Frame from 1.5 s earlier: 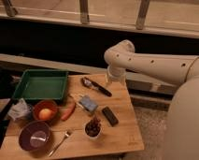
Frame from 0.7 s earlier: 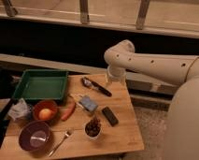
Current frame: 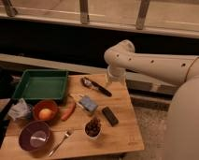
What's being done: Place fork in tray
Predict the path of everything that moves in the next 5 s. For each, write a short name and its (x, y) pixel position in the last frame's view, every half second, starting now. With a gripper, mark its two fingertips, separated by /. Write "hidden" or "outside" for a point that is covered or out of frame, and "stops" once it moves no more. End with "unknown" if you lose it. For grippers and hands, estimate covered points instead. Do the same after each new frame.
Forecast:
robot's right gripper: (106, 87)/(124, 84) (106, 87)/(124, 84) (97, 92)/(115, 87) (80, 102)/(96, 92) (68, 115)/(82, 100) (67, 121)/(78, 104) (64, 125)/(75, 109) (62, 131)/(73, 116) (61, 137)/(72, 122) (62, 139)/(74, 125) (63, 140)/(75, 126)

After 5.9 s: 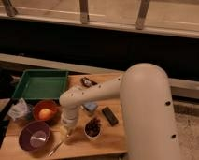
metal fork: (61, 143) (57, 147) (60, 140) (70, 123) (76, 103) (75, 82) (64, 68) (56, 69) (49, 78) (52, 83) (58, 88)
robot's right gripper: (63, 140)/(73, 128) (67, 136)/(69, 133) (70, 129)/(71, 128) (76, 114)/(77, 113) (81, 98)/(82, 97) (79, 76)/(80, 75) (67, 59)/(68, 58) (58, 59)/(59, 58) (51, 72)/(58, 65) (44, 77)/(56, 65) (44, 78)/(56, 66)

